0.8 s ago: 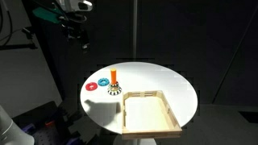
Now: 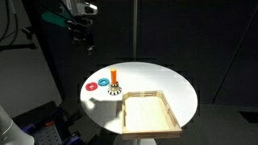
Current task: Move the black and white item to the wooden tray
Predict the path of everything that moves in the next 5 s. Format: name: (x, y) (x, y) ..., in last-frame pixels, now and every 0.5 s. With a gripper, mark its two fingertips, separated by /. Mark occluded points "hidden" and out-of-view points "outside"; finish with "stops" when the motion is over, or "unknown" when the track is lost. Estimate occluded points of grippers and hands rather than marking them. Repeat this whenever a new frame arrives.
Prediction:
small black and white ring: (114, 85) (114, 85) (114, 85) (114, 85) (114, 85) (114, 85) (114, 85) (116, 84) (117, 84) (119, 84) (120, 85)
orange peg with striped base: (114, 84) (114, 84) (114, 84) (114, 84) (114, 84) (114, 84) (114, 84) (116, 83) (117, 83) (119, 83) (120, 83)
gripper: (89, 55)/(78, 49) (103, 58)/(93, 53) (106, 61)/(96, 56) (106, 66)/(96, 61) (110, 75)/(101, 70) (112, 81)/(103, 75) (115, 83)/(106, 78) (118, 84)/(109, 80) (118, 84)/(110, 80) (121, 85)/(111, 82) (123, 86)/(113, 83)

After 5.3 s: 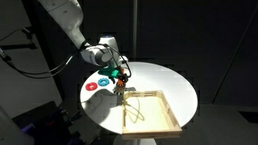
small black and white ring: (120, 85) (121, 85) (121, 85) (121, 84) (122, 83) (122, 80) (123, 71) (119, 69) (115, 68) (115, 71) (122, 79)
gripper: (125, 86)/(115, 84) (126, 85)/(116, 83) (126, 85)/(116, 83) (125, 86)/(117, 83) (124, 86)/(118, 84) (125, 83)/(119, 81) (126, 74)/(120, 72) (125, 66)/(118, 64) (117, 65)/(111, 62) (114, 77)/(108, 73) (123, 84)/(117, 80)

